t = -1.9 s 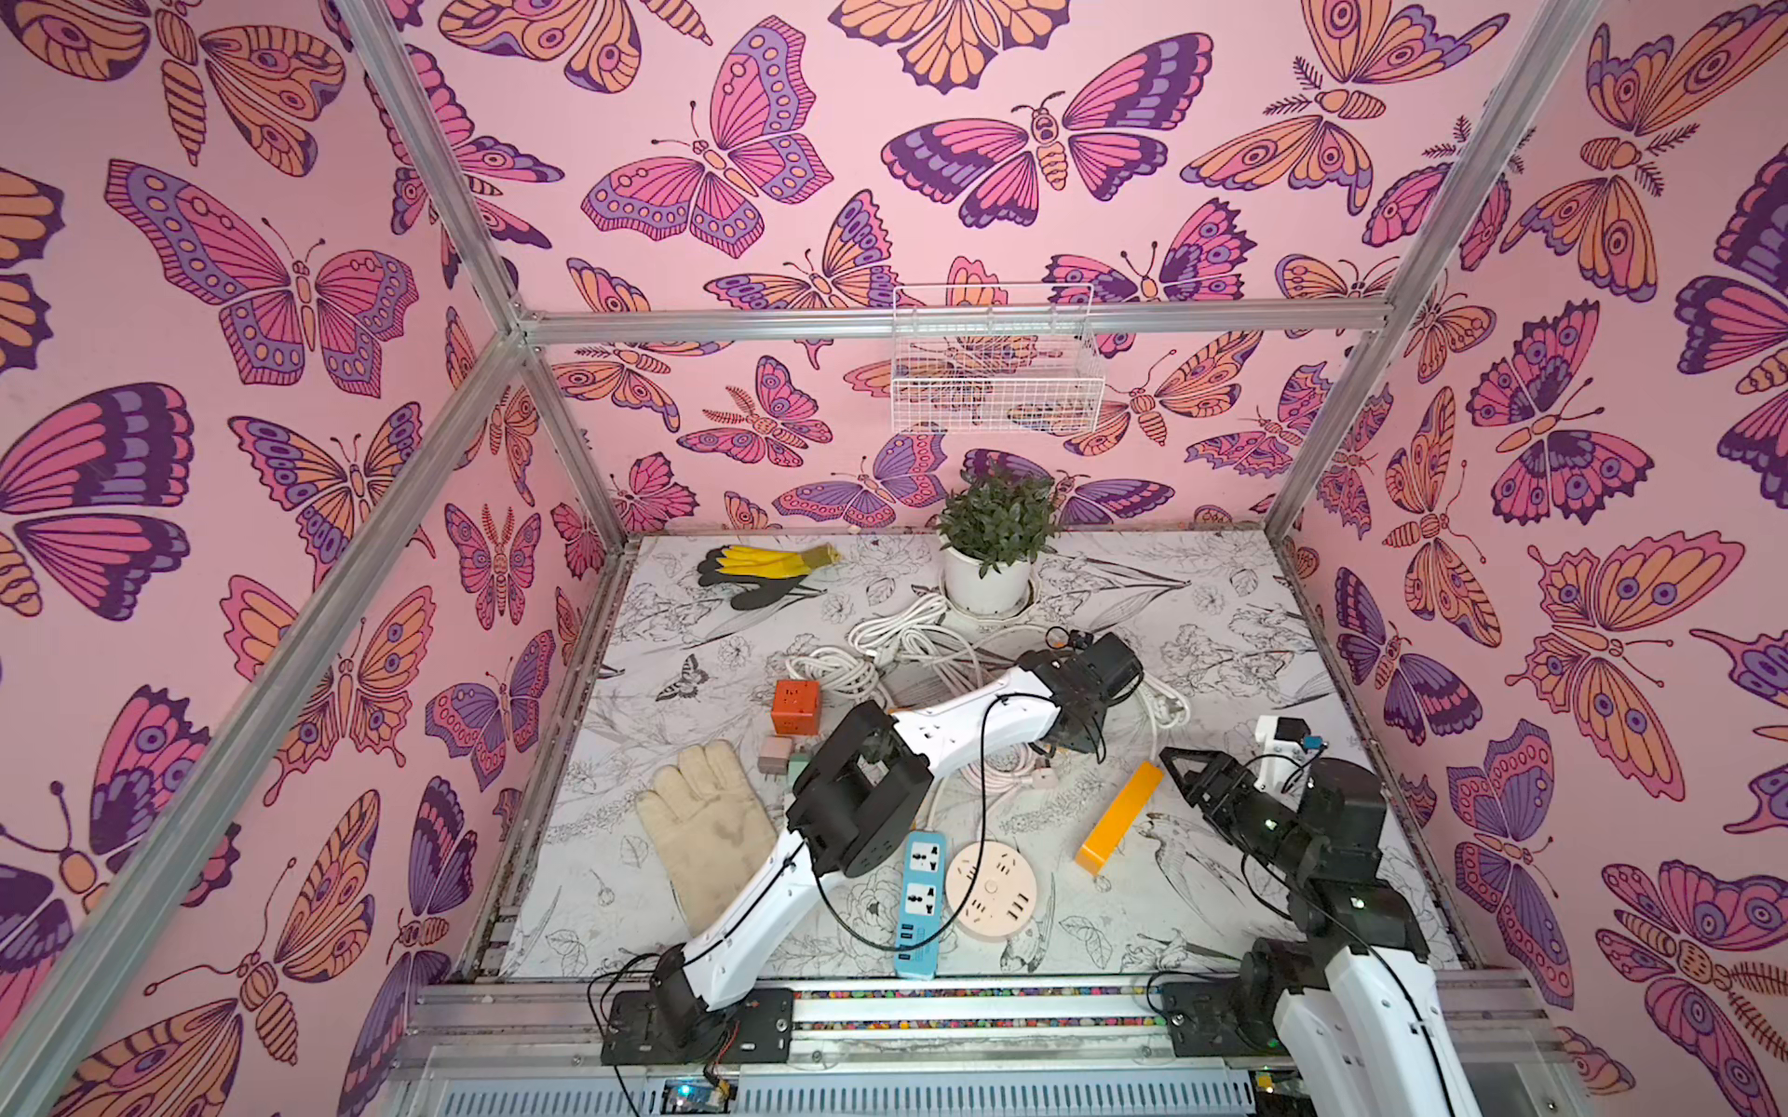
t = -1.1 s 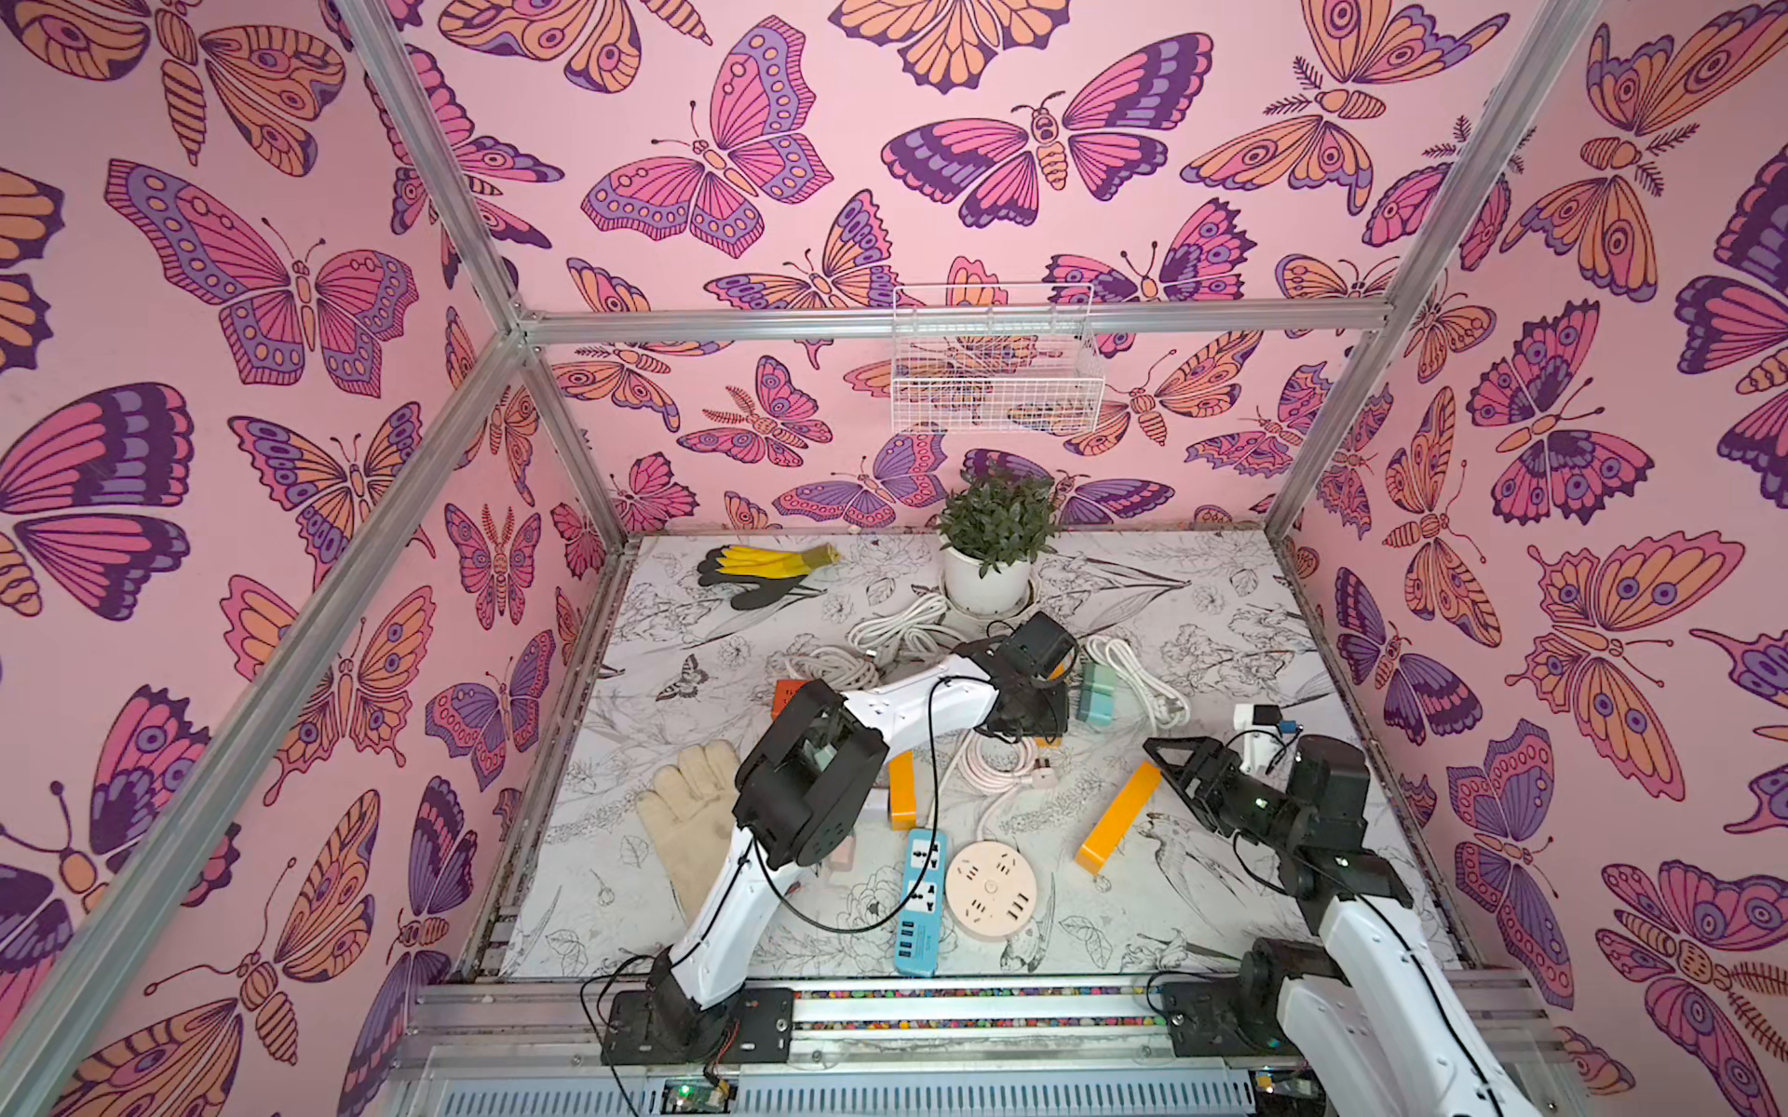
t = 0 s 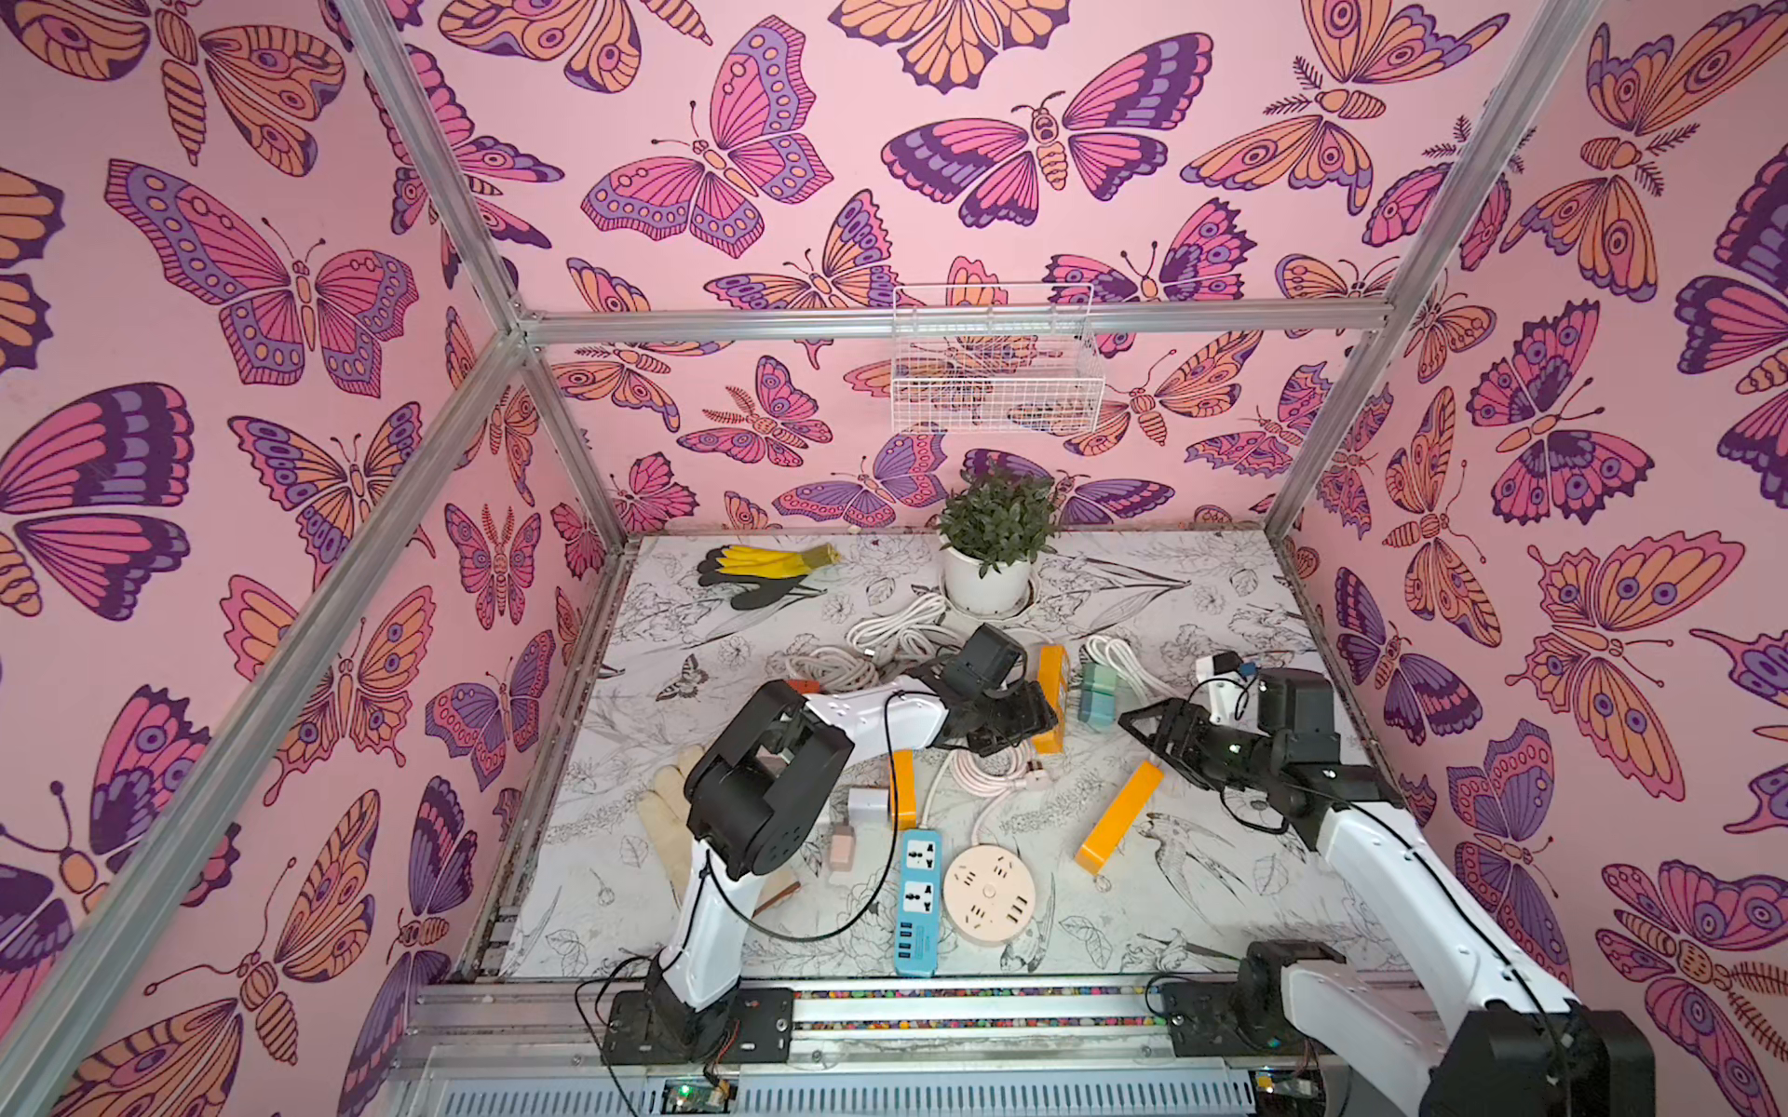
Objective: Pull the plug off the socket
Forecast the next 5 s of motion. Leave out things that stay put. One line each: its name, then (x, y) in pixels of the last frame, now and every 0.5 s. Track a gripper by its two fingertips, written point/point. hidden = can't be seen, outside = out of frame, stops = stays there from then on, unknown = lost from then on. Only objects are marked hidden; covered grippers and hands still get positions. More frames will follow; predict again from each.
teal plug adapter: (1098, 707) (1098, 707) (1098, 707) (1098, 707) (1100, 709) (1106, 705) (1112, 701) hidden (863, 774) stops
robot's left gripper: (1018, 738)/(1058, 721) (960, 727)/(1005, 730) (922, 821)/(964, 843) (901, 824)/(941, 842) (901, 825)/(941, 841) (897, 824)/(937, 840) (862, 787)/(923, 809) (757, 738)/(831, 731) (724, 776)/(796, 760) (725, 777)/(796, 761) (814, 792)/(869, 784)
robot's right gripper: (1122, 719)/(1148, 741) (1103, 726)/(1141, 740) (1093, 711)/(1135, 725) (1076, 688)/(1115, 702) (1080, 700)/(1114, 711) (1095, 716)/(1131, 727) (1077, 675)/(1108, 689) (883, 762)/(915, 761) (828, 753)/(863, 748) (825, 761)/(870, 747) (1054, 679)/(1097, 684)

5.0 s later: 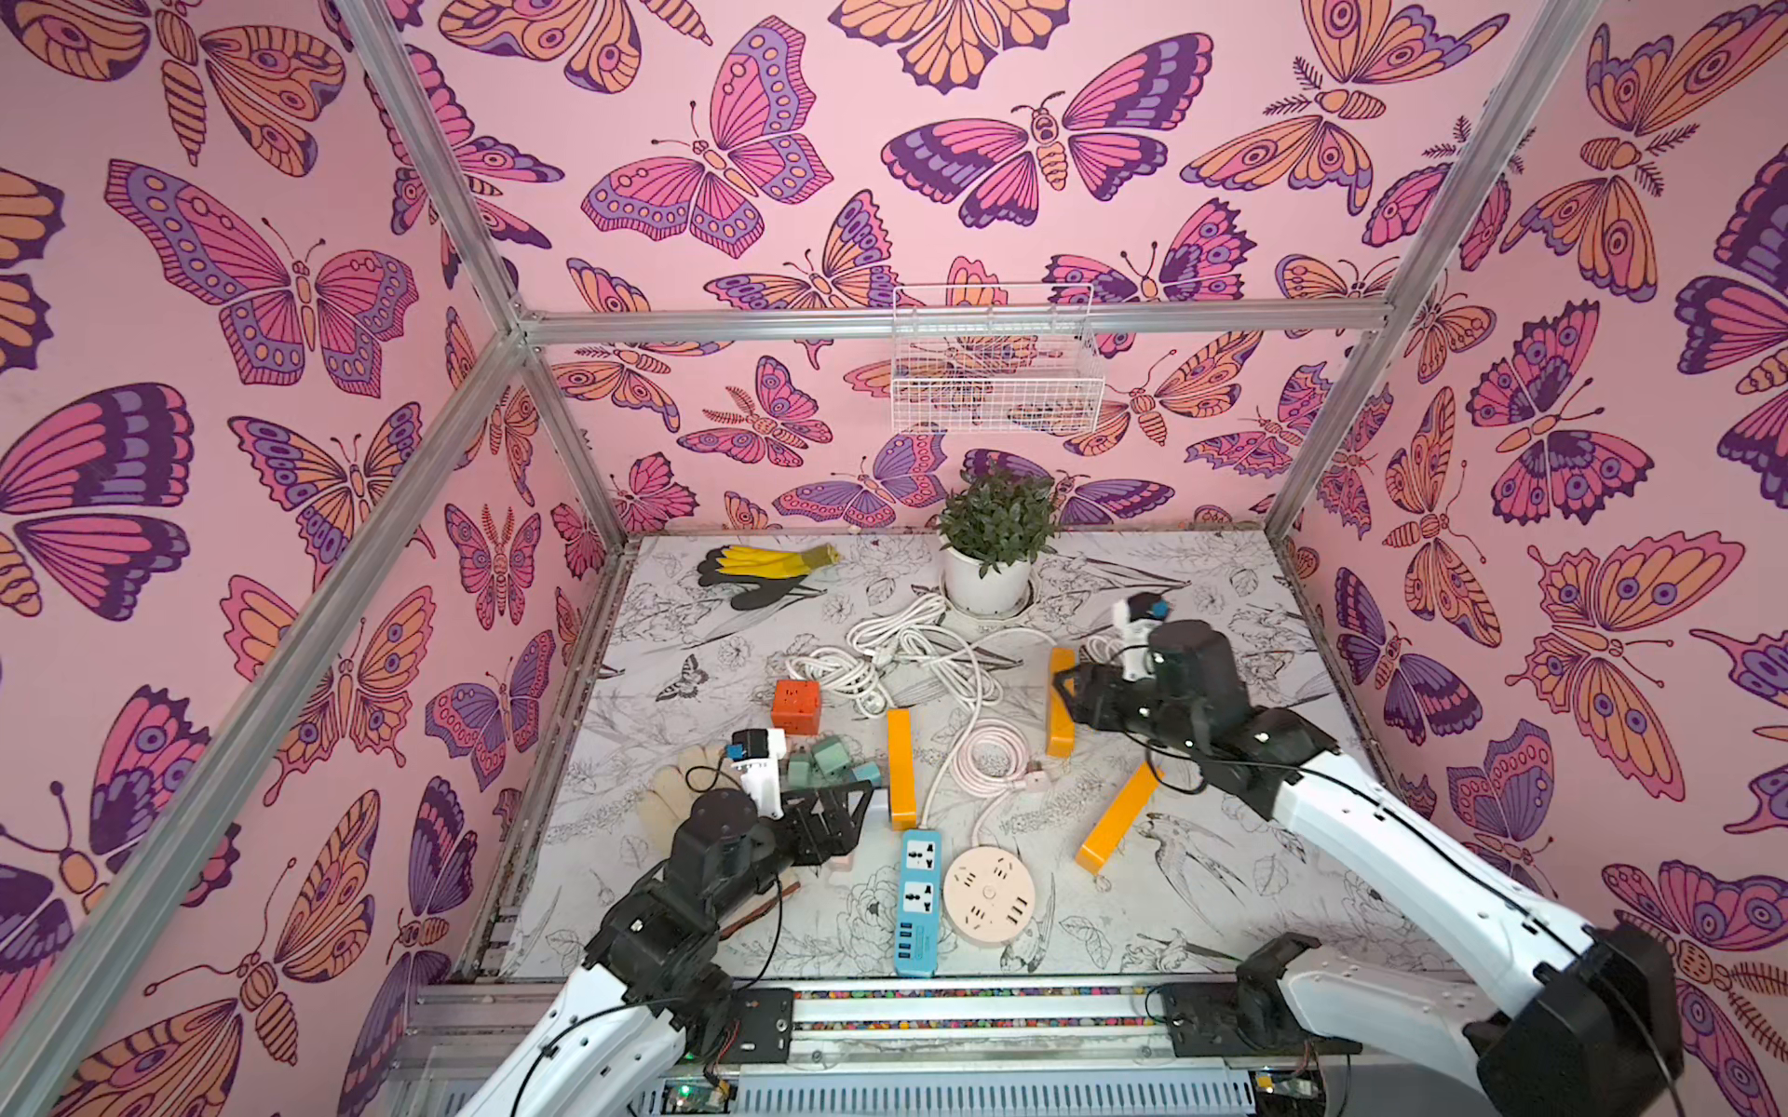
green plug adapter: hidden (1098, 679) (1100, 679) (1101, 679) (1101, 679) hidden hidden (869, 734) stops
robot's left gripper: (814, 792)/(869, 784) (855, 797)/(903, 792) (853, 791)/(900, 786) (852, 789)/(899, 786) (847, 789)/(893, 787) (816, 786)/(870, 784) (768, 791)/(828, 786) (763, 790)/(825, 786) (754, 772)/(822, 774) (712, 727)/(793, 726) (678, 727)/(752, 717)
robot's right gripper: (1054, 679)/(1097, 684) (1093, 690)/(1134, 712) (1086, 678)/(1127, 698) (1077, 671)/(1118, 686) (1092, 688)/(1126, 699) (1032, 675)/(1065, 684) (833, 750)/(869, 747) (928, 726)/(979, 708) (1255, 720)/(1337, 756) (1174, 700)/(1244, 709) (1188, 667)/(1258, 680)

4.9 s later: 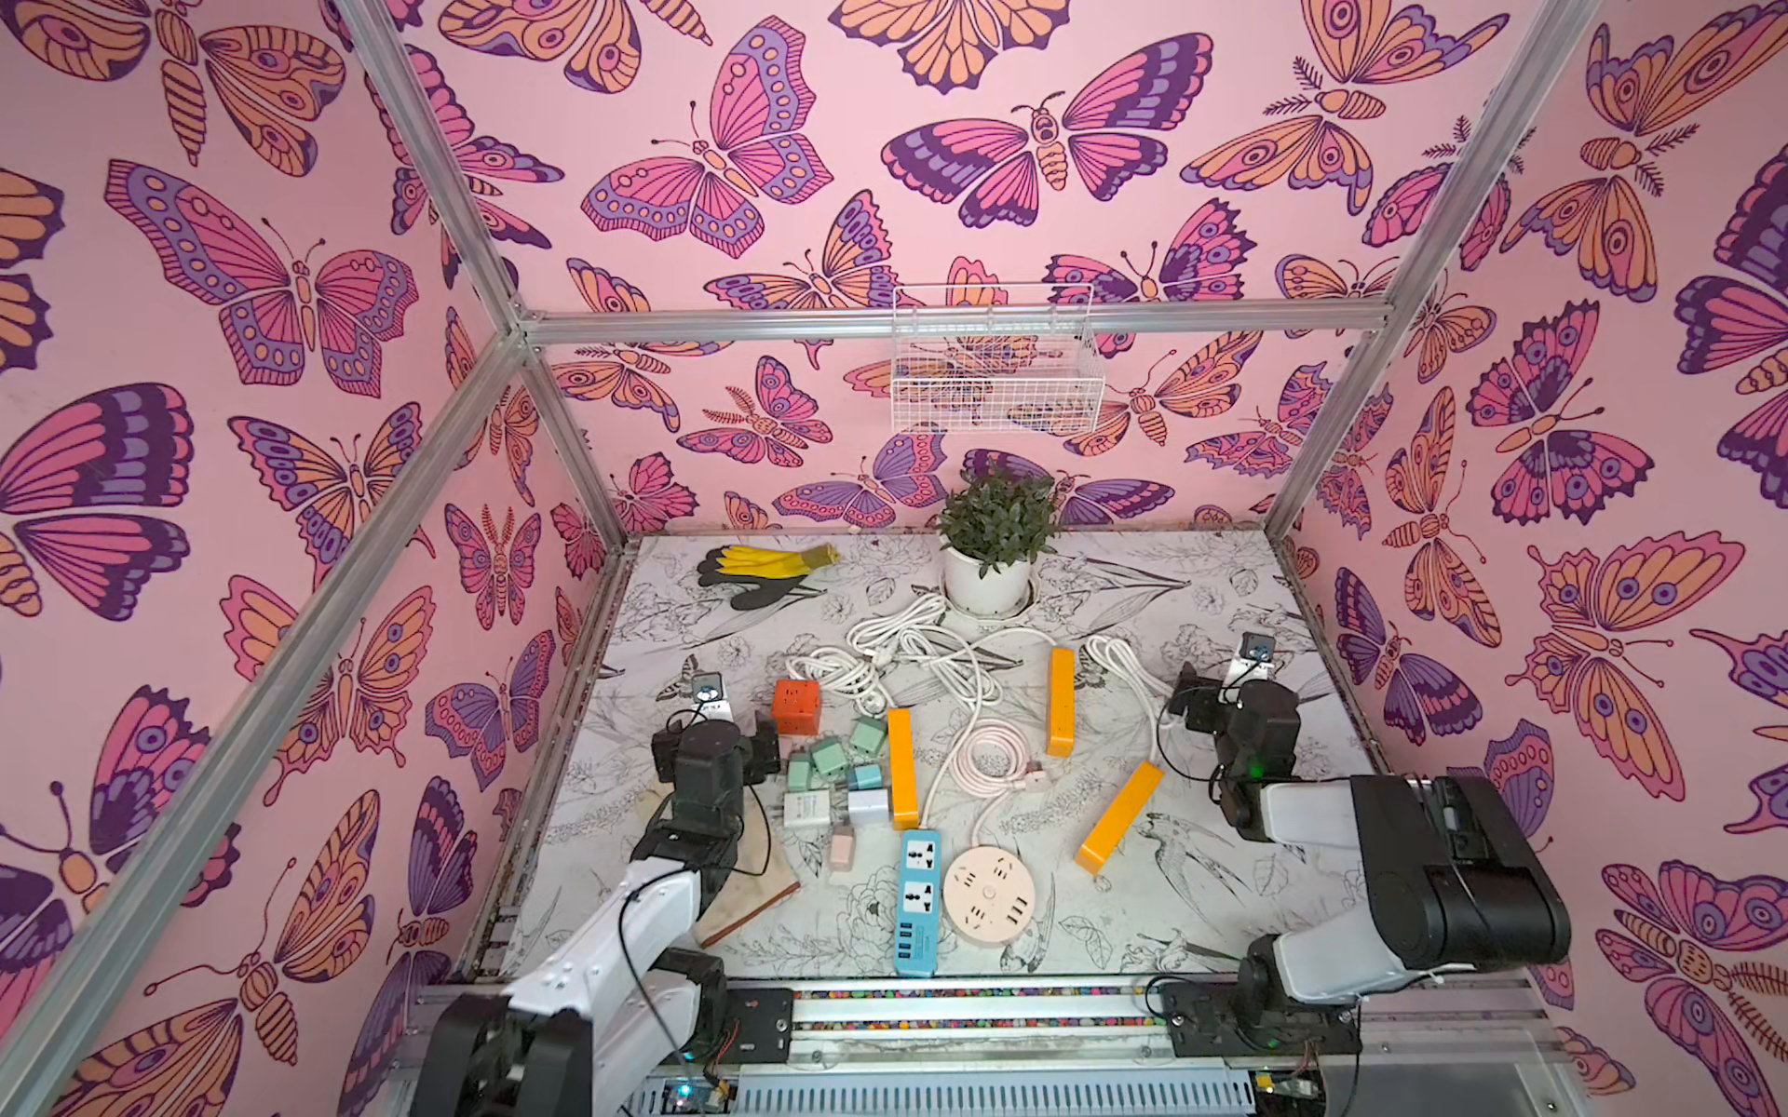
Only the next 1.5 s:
robot's left gripper: (680, 724)/(755, 715) (693, 699)/(761, 694) (698, 684)/(766, 680) (698, 682)/(766, 678)
robot's right gripper: (1186, 666)/(1256, 678) (1187, 674)/(1258, 686) (1198, 697)/(1270, 714) (1207, 686)/(1279, 705)

